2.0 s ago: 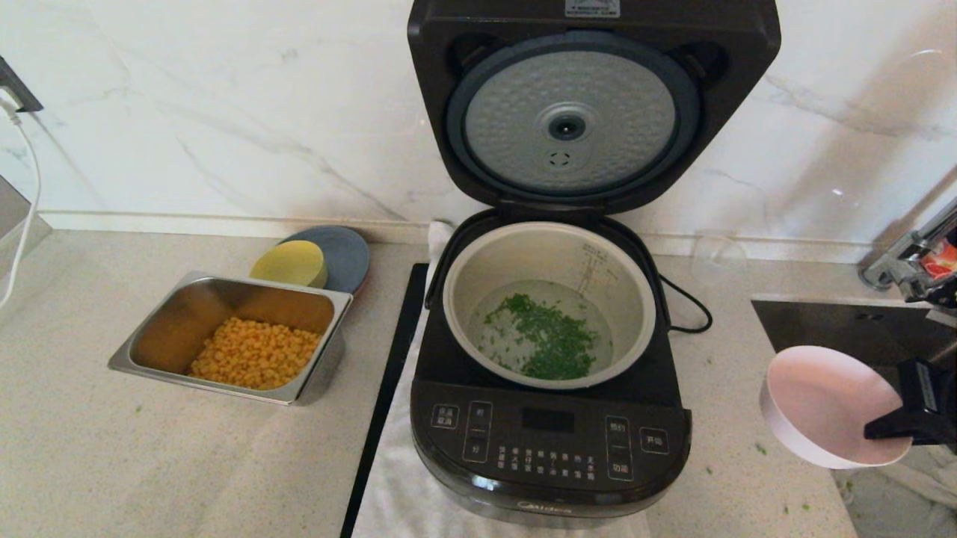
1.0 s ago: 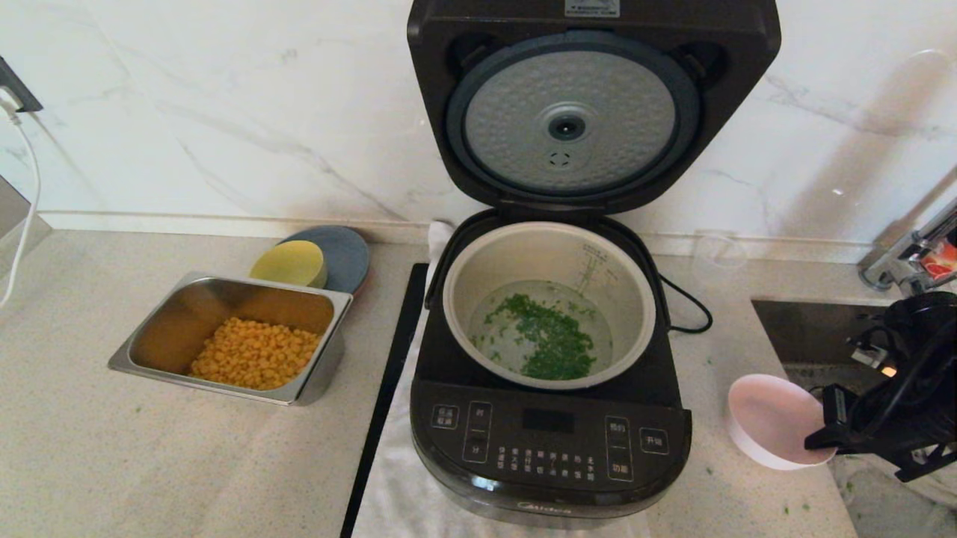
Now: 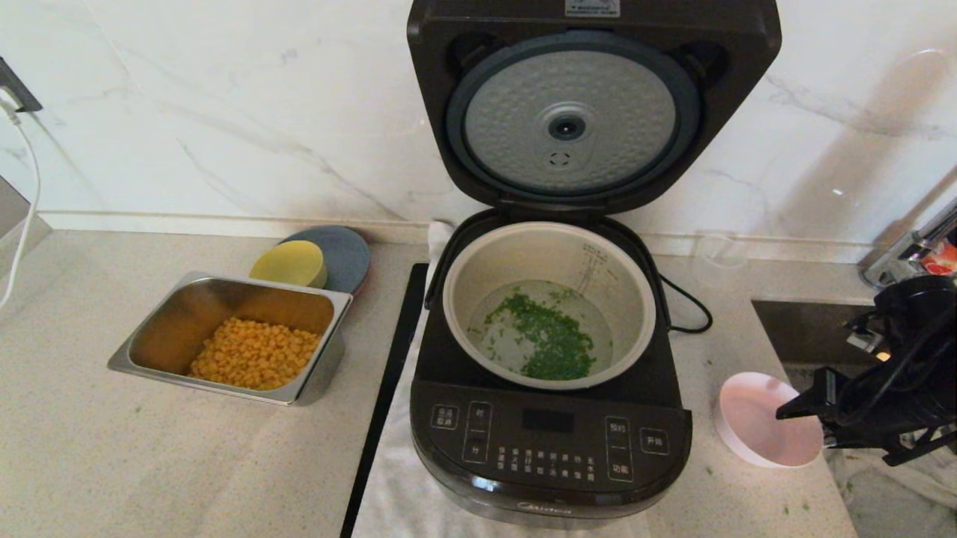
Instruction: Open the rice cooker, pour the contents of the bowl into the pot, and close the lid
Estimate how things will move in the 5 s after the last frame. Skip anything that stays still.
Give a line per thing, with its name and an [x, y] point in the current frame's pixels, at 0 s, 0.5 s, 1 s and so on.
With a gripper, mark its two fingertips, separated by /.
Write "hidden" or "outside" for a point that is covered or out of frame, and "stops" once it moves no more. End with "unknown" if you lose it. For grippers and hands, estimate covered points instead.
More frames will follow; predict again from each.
robot's right gripper: [767, 406]/[807, 431] [806, 359]/[847, 385] [948, 344]/[949, 345] outside outside outside outside outside outside [956, 272]/outside [948, 263]/[949, 264]

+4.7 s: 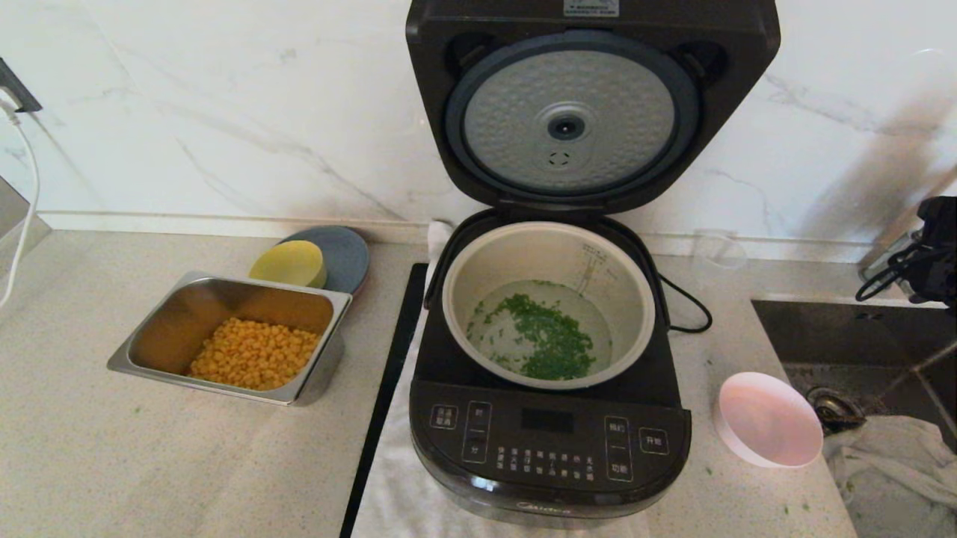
rice cooker lid: [583, 99] [583, 99] [583, 99] [583, 99] [583, 99] [583, 99] [583, 99] [583, 102] [581, 149] [570, 231] [556, 289]
robot's right gripper: [947, 269]/[949, 270] outside outside [847, 122]/[847, 123] [803, 16]/[803, 18] outside outside [698, 14]/[698, 16] [699, 77]/[699, 79] [664, 203]/[664, 205] [646, 322]/[646, 323]

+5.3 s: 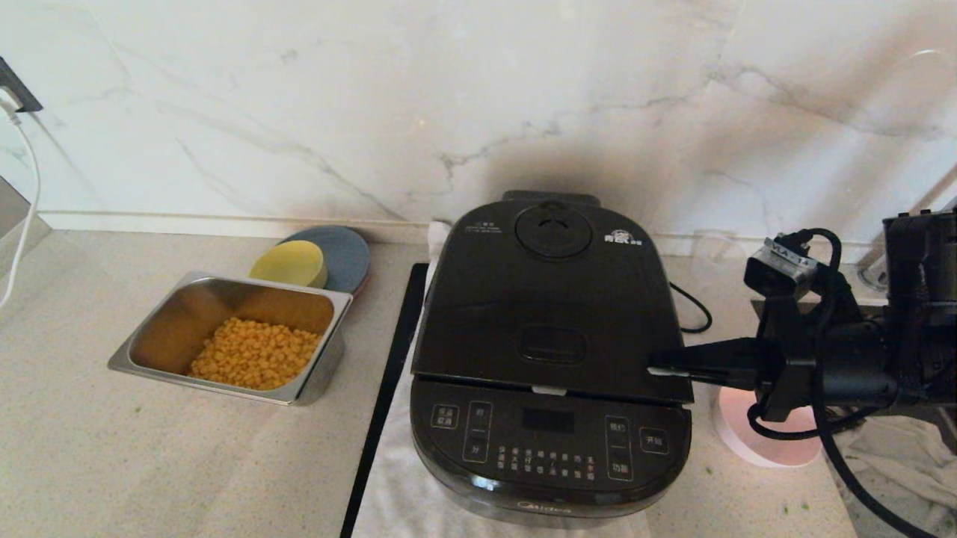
robot's right gripper: [634, 349]/[634, 350] [619, 370]/[619, 371] [648, 311]/[648, 312] [717, 200]/[718, 201] [715, 343]/[717, 344] [684, 467]/[686, 467] [630, 461]/[632, 461] [615, 459]/[617, 459] [630, 445]/[632, 445] [639, 434]/[641, 434] [641, 414]/[643, 415]

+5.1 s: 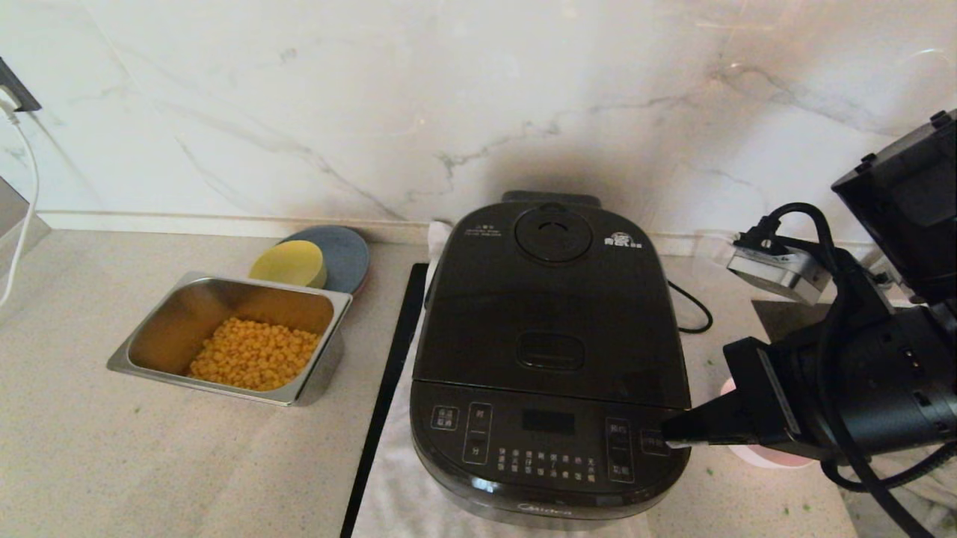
robot's right gripper: [640, 412]/[642, 412] [631, 402]/[632, 403] [627, 403]/[629, 404] [628, 411]/[630, 412] [628, 419]/[629, 420] [626, 419]/[627, 420] [618, 414]/[619, 415] [616, 395]/[618, 395] [622, 388]/[623, 389] [662, 317]/[663, 318] [939, 231]/[941, 232]

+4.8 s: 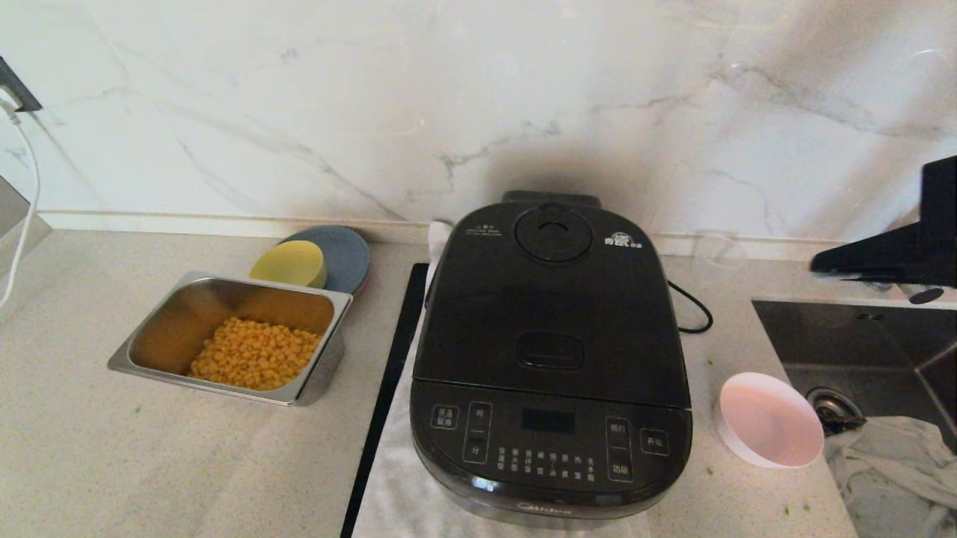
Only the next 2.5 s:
robot's right gripper: [792, 248]/[794, 249] outside outside outside outside outside

